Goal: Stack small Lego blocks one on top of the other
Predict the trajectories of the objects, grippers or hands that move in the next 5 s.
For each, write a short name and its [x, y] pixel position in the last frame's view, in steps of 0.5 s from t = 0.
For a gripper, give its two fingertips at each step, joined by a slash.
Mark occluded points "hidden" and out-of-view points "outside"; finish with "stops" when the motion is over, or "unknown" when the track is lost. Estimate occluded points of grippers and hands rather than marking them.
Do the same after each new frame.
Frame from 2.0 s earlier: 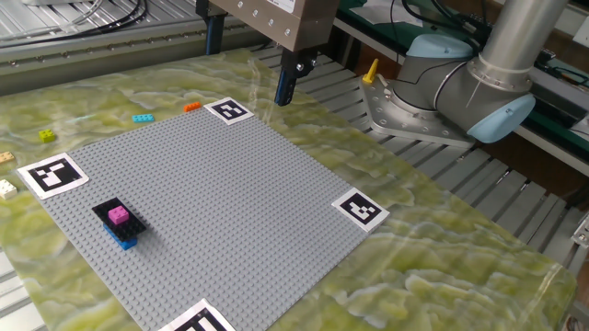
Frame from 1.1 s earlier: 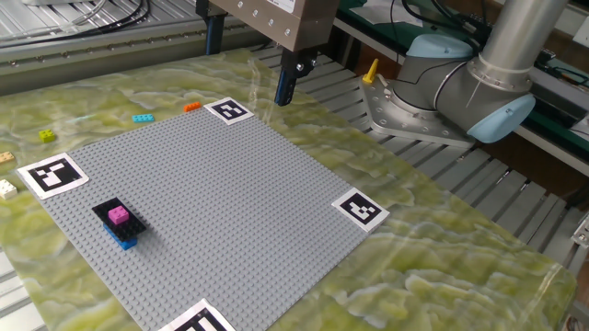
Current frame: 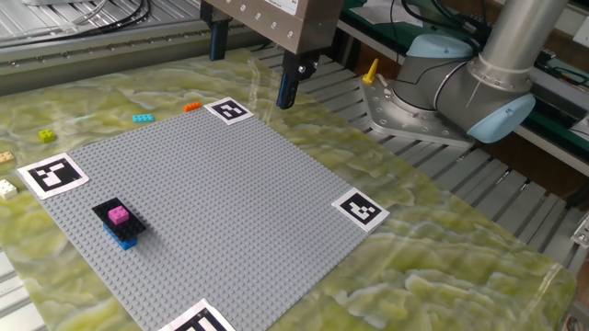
gripper: [272, 97]/[223, 66] [250, 86]/[243, 82] [246, 85]/[239, 80] [248, 83]/[241, 78] [242, 79]/[234, 75] [242, 79]/[234, 75] [251, 82]/[243, 78] [260, 83]/[252, 80] [264, 82]/[256, 79] [261, 82]/[253, 78] [259, 77]/[251, 73]

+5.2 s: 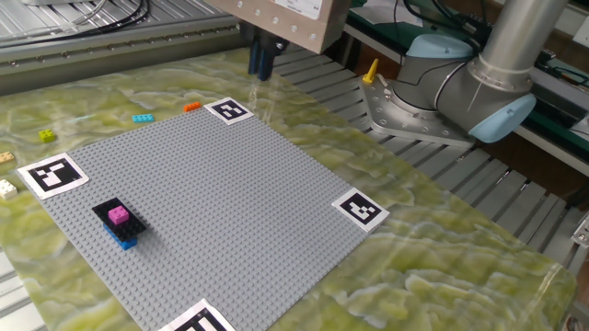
gripper: [259, 76]/[251, 73] [259, 84]/[251, 81] [217, 101]/[208, 98] [122, 129]/[113, 125] [87, 139]/[77, 135] [98, 147]/[89, 143] [51, 132]/[43, 128] [2, 151]/outside outside outside outside

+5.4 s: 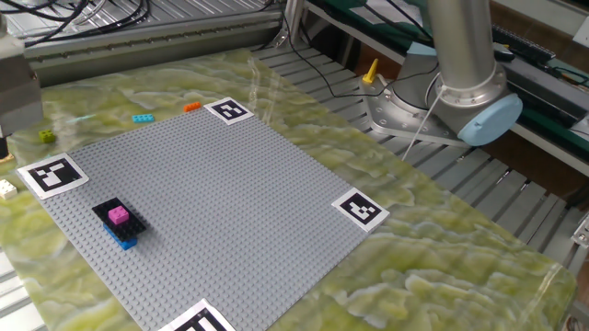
gripper: outside outside outside outside outside [4, 171]/outside [19, 141]/[6, 135] [22, 136]/[8, 130] [36, 131]/[22, 126] [34, 133]/[27, 131] [46, 132]/[30, 131]

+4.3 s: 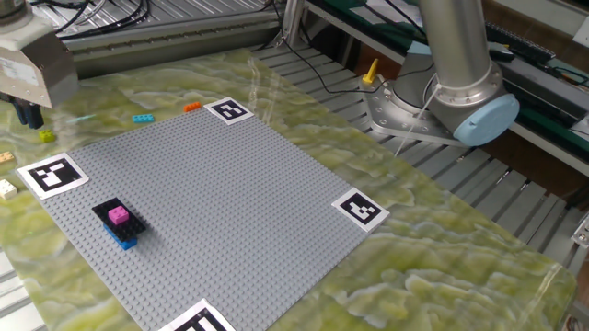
gripper: [35, 132]/[28, 130] [43, 135]/[27, 133] [56, 132]/[23, 131] [55, 135]/[21, 136] [57, 142]/[22, 143] [61, 146]/[27, 146] [54, 144]/[35, 144] [45, 144]/[27, 145] [46, 146]/[18, 146] [51, 147]/[24, 147] [46, 149]/[29, 149]

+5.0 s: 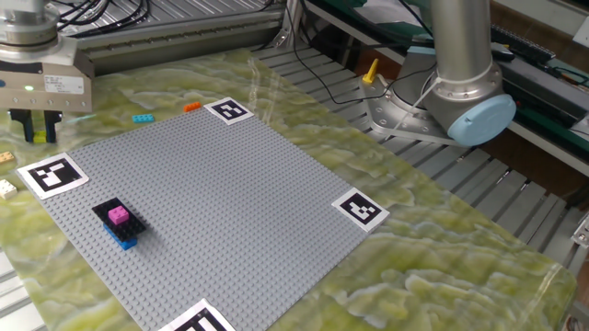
lime green Lego brick: [41, 137] [40, 137] [39, 137] [39, 136] [38, 135] [45, 131] [47, 130] [46, 130] [50, 134] [60, 143] [73, 157]
gripper: [46, 149]/[29, 149] [45, 148]/[27, 148] [45, 147]/[28, 147] [40, 144]/[32, 144] [40, 144]/[32, 144] [48, 141]/[40, 139] [59, 136]/[52, 133] [59, 140]/[52, 137] [52, 138]/[45, 134] [58, 142]/[52, 138] [85, 166]/[79, 162]

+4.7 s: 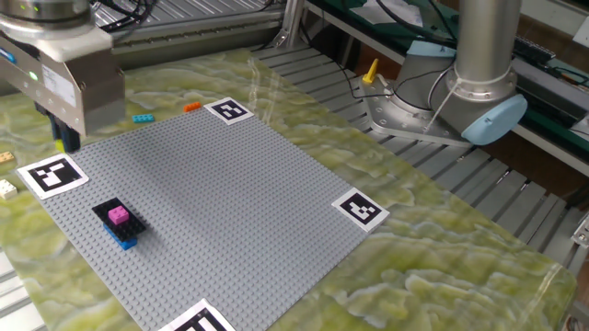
lime green Lego brick: [63, 144] [81, 166] [99, 188] [113, 205] stops
gripper: [68, 150]/[62, 146] [91, 176]/[86, 171] [107, 202]/[102, 197] [118, 209]/[113, 204] stops

